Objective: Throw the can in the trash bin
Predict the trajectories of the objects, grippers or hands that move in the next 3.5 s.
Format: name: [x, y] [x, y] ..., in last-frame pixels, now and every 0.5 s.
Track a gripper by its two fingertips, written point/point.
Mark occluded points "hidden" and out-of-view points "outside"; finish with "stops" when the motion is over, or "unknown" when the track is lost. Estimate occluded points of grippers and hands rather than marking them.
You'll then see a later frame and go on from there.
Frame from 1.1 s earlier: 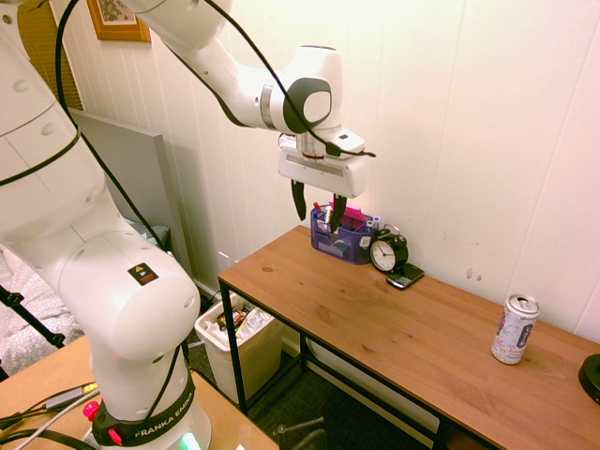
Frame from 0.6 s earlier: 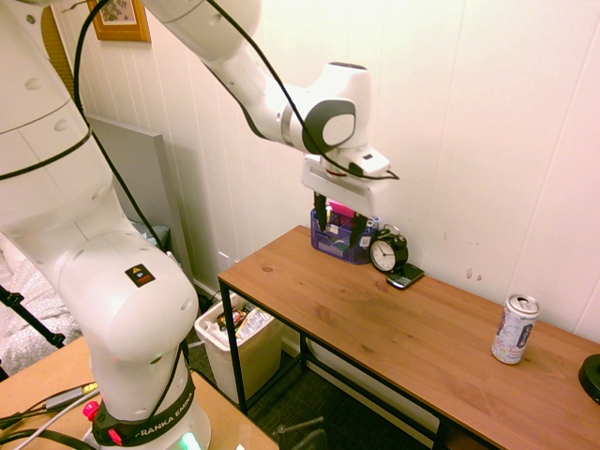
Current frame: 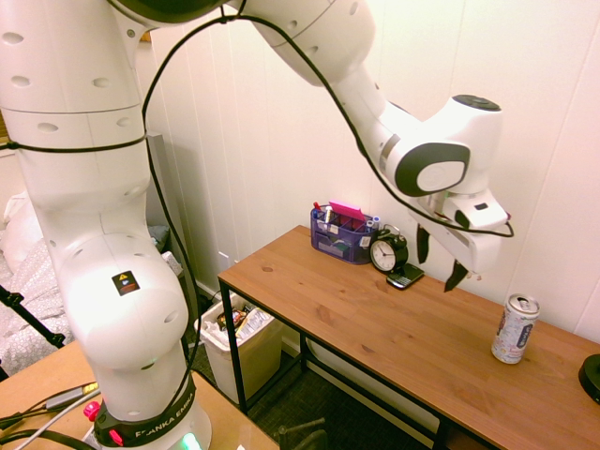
white drink can: [515, 329] [515, 329] [515, 329] [513, 325] [497, 312] [408, 265] [299, 233] [258, 227]
gripper: [443, 285]/[418, 260] [485, 304]/[465, 275] [523, 316]/[502, 286] [521, 323]/[503, 297] [515, 314]/[502, 296] [415, 261]/[402, 249] [299, 225]/[287, 216] [249, 213]/[237, 208]

